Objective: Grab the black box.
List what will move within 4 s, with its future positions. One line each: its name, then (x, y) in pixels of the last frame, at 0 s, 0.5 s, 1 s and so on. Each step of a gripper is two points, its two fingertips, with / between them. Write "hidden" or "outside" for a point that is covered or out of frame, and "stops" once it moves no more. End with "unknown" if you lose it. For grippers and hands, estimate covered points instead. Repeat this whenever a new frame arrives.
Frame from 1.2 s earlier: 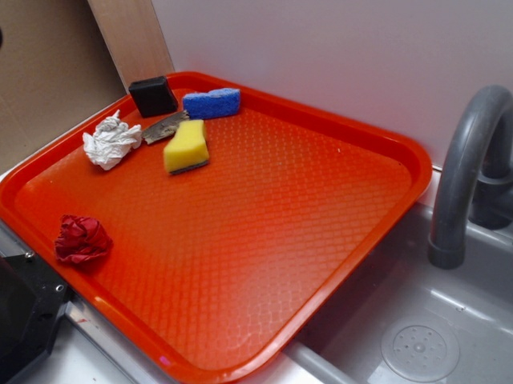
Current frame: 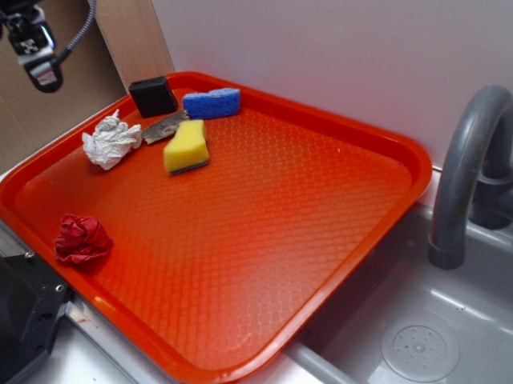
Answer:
black box: (153, 97) (153, 97) (153, 97) (153, 97) (153, 97) (153, 97) (146, 69) hidden hidden
robot's right gripper: (44, 52)/(54, 80) (97, 61)/(105, 84) (139, 51)/(144, 79) (145, 60)/(141, 90) (150, 76)/(144, 104) (156, 93)/(150, 118) (149, 95)/(149, 109) (99, 19)/(120, 32) outside

